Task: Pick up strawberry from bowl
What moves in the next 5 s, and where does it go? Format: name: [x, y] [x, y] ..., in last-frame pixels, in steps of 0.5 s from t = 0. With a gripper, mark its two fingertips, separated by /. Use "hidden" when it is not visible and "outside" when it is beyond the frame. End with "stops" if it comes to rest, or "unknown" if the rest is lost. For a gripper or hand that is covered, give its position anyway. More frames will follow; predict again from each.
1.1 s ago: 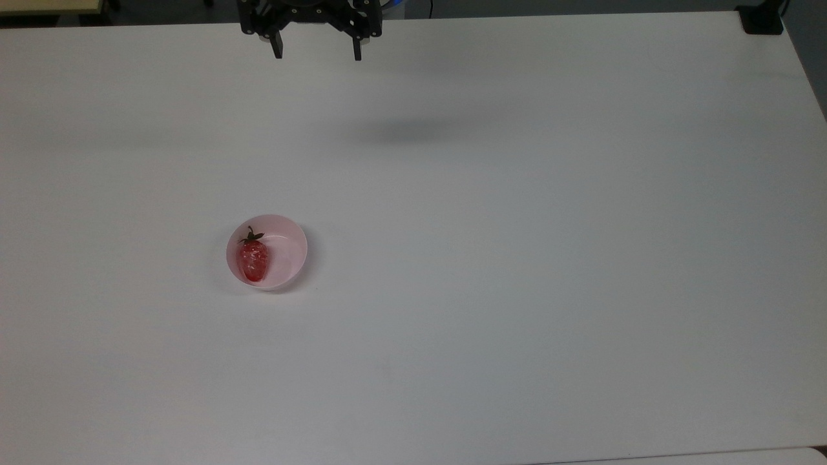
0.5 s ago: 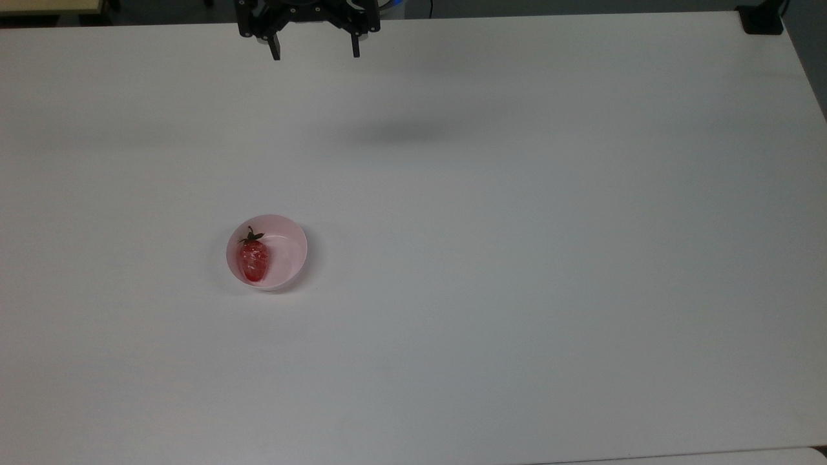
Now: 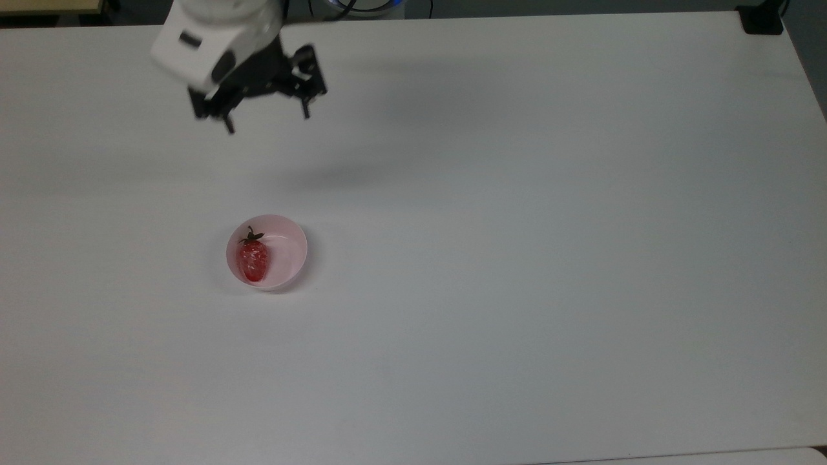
red strawberry: [253, 257] [253, 257] [253, 257] [253, 257] [255, 256] [264, 256] [271, 256] [272, 254] [242, 238] [153, 208] [116, 197]
gripper: [233, 126]/[301, 113] [212, 214]/[267, 185] [223, 249]/[271, 221] [237, 256]/[280, 229] [247, 270]/[285, 246] [249, 263]/[275, 245] [252, 261]/[273, 247] [254, 261]/[276, 247] [240, 242]/[265, 230] [119, 203]/[145, 195] [94, 198]/[131, 187]

